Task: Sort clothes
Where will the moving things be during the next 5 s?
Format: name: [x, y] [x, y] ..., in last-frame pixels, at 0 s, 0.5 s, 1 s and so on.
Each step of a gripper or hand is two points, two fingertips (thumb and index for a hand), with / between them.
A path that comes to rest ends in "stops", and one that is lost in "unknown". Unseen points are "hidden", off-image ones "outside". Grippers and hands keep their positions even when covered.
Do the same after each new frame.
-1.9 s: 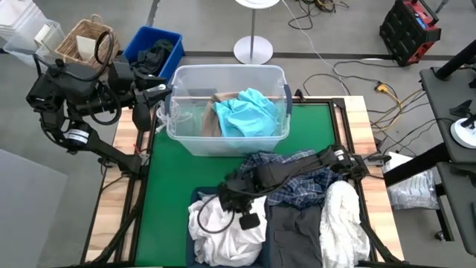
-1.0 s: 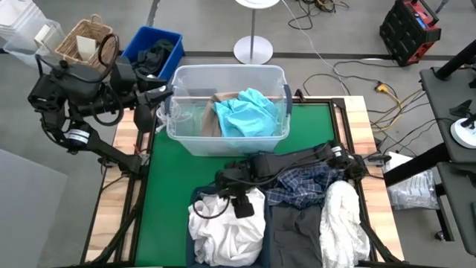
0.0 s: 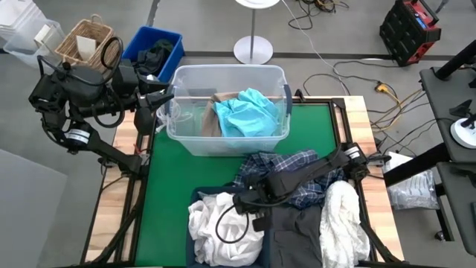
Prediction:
robot's left gripper: [170, 86]/[173, 94] [173, 88]/[176, 96] [173, 88]/[176, 96] [183, 104]/[185, 113] [209, 178]/[209, 178] [233, 199]/[233, 199] [237, 209]/[237, 209] [234, 212]/[234, 212] [231, 207]/[231, 207] [232, 197]/[232, 197] [217, 170]/[217, 170]
robot's right gripper: [250, 208]/[250, 208] [247, 217]/[247, 217] [246, 214]/[246, 214] [253, 200]/[253, 195] [270, 163]/[270, 163] [279, 149]/[279, 149] [288, 151]/[288, 150] [289, 152]/[289, 152] [288, 153]/[288, 153] [308, 168]/[308, 168] [314, 178]/[314, 178]

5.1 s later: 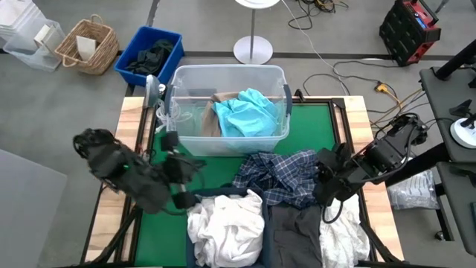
dark gray garment: [296, 237] [296, 237] [296, 237] [296, 237] [296, 237] [296, 237] [295, 231] [292, 217] [288, 204] [278, 173] [271, 152]
robot's left gripper: [209, 164]/[209, 164] [185, 148]/[185, 148] [182, 147]/[182, 147] [182, 145]/[182, 145] [184, 146]/[184, 146] [184, 147]/[184, 147] [185, 147]/[185, 147] [186, 148]/[186, 148] [186, 144]/[186, 144] [192, 149]/[192, 150] [205, 152]/[209, 166]
robot's right gripper: [313, 178]/[313, 178] [309, 170]/[309, 170] [301, 172]/[301, 171] [298, 198]/[298, 187] [300, 220]/[298, 208] [299, 222]/[298, 210] [297, 219]/[296, 211] [297, 215]/[297, 215] [295, 195]/[295, 195] [288, 161]/[288, 161] [292, 133]/[292, 133]

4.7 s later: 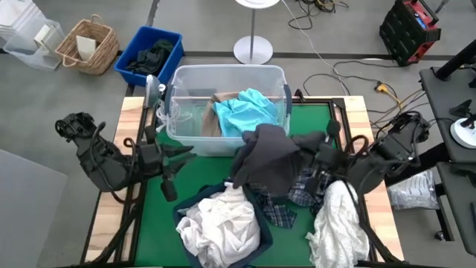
dark gray garment: [272, 157] [270, 148] [270, 143] [271, 144] [269, 144] [254, 136] [221, 118] [200, 85] [210, 94] [212, 102] [214, 106]
robot's left gripper: [194, 148]/[195, 152] [215, 154]/[219, 174] [224, 149]/[230, 169] [229, 153]/[233, 167] [236, 162]/[236, 162] [223, 134]/[224, 135] [195, 89]/[195, 89] [171, 41]/[171, 41] [200, 61]/[200, 61] [190, 53]/[190, 53] [204, 80]/[204, 80]
robot's right gripper: [290, 148]/[290, 148] [292, 126]/[292, 126] [292, 125]/[292, 125] [289, 128]/[289, 128] [288, 128]/[288, 128] [287, 130]/[288, 129] [285, 140]/[290, 131] stops

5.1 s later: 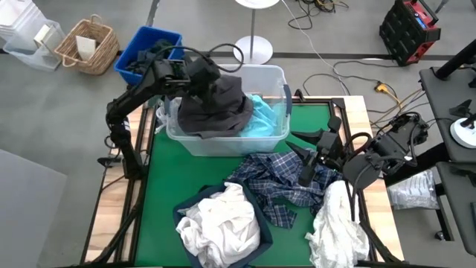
robot's left gripper: [206, 82]/[206, 82] [214, 98]/[214, 98] [211, 112]/[211, 112] [206, 120]/[206, 120] [210, 126]/[210, 126] [211, 125]/[211, 126] [213, 109]/[215, 113] [220, 105]/[222, 110] [217, 126]/[219, 132] [211, 131]/[212, 138] [196, 119]/[198, 125]
robot's right gripper: [286, 141]/[290, 133] [288, 141]/[292, 135] [288, 141]/[292, 134] [288, 141]/[291, 135] [288, 141]/[291, 135] [288, 141]/[291, 135] [288, 140]/[291, 135] [293, 143]/[296, 138] [296, 160]/[299, 155] [309, 182]/[315, 177] [329, 200]/[339, 193]

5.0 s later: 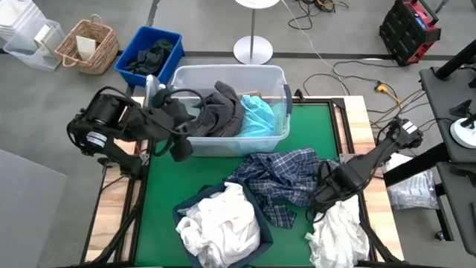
white textured cloth: [339, 229] [339, 229] [338, 228] [336, 228] [329, 225] [306, 210] [286, 198] [260, 188] [241, 190] [216, 217] [218, 227]
robot's left gripper: [196, 119]/[198, 125] [198, 124]/[201, 130] [199, 126]/[202, 132] [199, 126]/[202, 131] [199, 123]/[201, 129] [199, 123]/[201, 128] [200, 123]/[202, 128] [204, 125]/[207, 131] [180, 88]/[184, 93] [173, 83]/[177, 88] [173, 84]/[177, 89]
robot's right gripper: [329, 200]/[339, 193] [338, 203]/[348, 196] [337, 201]/[343, 196] [339, 199]/[339, 198] [325, 197]/[325, 197] [308, 190]/[309, 190] [291, 189]/[291, 189] [279, 179]/[279, 178] [257, 174]/[257, 174] [227, 206]/[227, 206] [219, 213]/[219, 212]

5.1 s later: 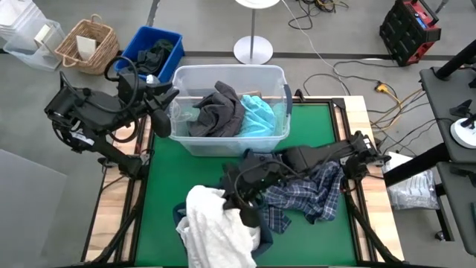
white textured cloth: [219, 229] [216, 210] [219, 215] [219, 217] [220, 219] [220, 219] [221, 219] [223, 222] [224, 224] stops
human hand: outside [65, 190]/[72, 199] outside outside [79, 6]/[83, 13] outside outside [18, 32]/[24, 37] [18, 34]/[24, 40] [17, 38]/[23, 44] [16, 42]/[23, 48]
robot's left gripper: [173, 85]/[177, 90] [172, 86]/[177, 91] [174, 87]/[178, 92] [180, 91]/[184, 96] [190, 151]/[191, 157] [196, 159]/[197, 166] [195, 144]/[197, 150] [196, 144]/[198, 150] [196, 145]/[199, 151] [198, 147]/[200, 153] [199, 164]/[201, 170]
robot's right gripper: [216, 209]/[216, 208] [210, 178]/[210, 177] [224, 195]/[224, 194] [222, 216]/[221, 216] [235, 219]/[234, 217] [256, 214]/[253, 205] [218, 206]/[218, 205] [229, 219]/[229, 219] [235, 217]/[235, 217] [220, 204]/[220, 204] [216, 212]/[216, 212]

